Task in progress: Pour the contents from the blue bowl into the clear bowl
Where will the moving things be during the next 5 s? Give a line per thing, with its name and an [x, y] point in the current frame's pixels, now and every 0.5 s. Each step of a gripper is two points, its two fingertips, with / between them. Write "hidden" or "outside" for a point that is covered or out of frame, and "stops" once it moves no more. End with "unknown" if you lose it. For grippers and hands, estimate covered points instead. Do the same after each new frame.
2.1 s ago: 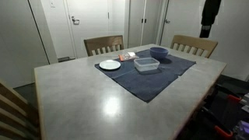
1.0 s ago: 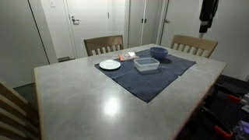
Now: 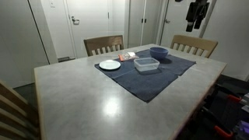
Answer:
gripper: [195, 28]/[189, 31] [197, 28]/[190, 30] [200, 28]/[193, 30] [197, 28]/[190, 28] [196, 29]/[190, 30] [193, 28]/[186, 28] [187, 27]/[180, 26] [181, 29]/[175, 29] [179, 36]/[172, 36] [175, 41]/[168, 40] [175, 45]/[167, 45]

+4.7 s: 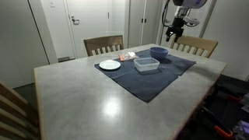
gripper: [175, 42]/[168, 42] [175, 46]/[167, 46] [175, 49]/[167, 49] [174, 50]/[165, 50] [172, 49]/[163, 48] [172, 50]/[163, 50] [173, 51]/[164, 50] [172, 55]/[163, 53] [170, 55]/[164, 54] [167, 55]/[166, 55] [166, 54]/[166, 54]

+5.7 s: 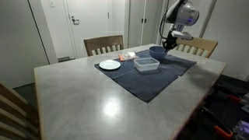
blue bowl: [158, 52] [158, 49] [157, 46] [157, 43] [156, 40] [156, 40] [155, 41] [154, 42] [154, 43] [152, 44] [152, 46]
gripper: [166, 53]/[165, 53] [166, 50]/[165, 49] [166, 47]/[165, 47] [166, 44]/[165, 44] [164, 41]/[164, 41] [165, 41]/[164, 41] [164, 41]/[163, 41] [163, 42]/[162, 42] [163, 41]/[162, 41] [161, 41]/[161, 41] [161, 43]/[161, 43]

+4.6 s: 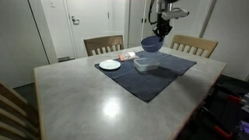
blue bowl: [152, 44] [152, 46] [153, 49] [155, 50] [156, 50] stops
gripper: [161, 42]/[161, 42] [162, 43]/[161, 44] [163, 45]/[162, 45] [165, 45]/[164, 46] [167, 45]/[166, 45] [169, 44]/[168, 44] [167, 44]/[166, 45] [166, 44]/[165, 44] stops

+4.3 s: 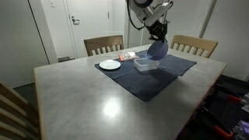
gripper: [165, 43]/[165, 43] [165, 43]/[165, 43] [164, 41]/[163, 41] [163, 40]/[163, 41] [161, 40]/[161, 41] [160, 41]/[159, 41] [160, 40]/[160, 41] [161, 40]/[160, 41] [160, 41]/[159, 42] [159, 39]/[159, 39] [159, 36]/[159, 36]

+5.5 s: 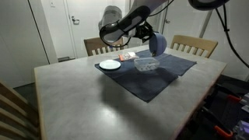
small brown food pieces: [151, 61] [151, 63] [151, 64] [151, 65] [150, 68] stops

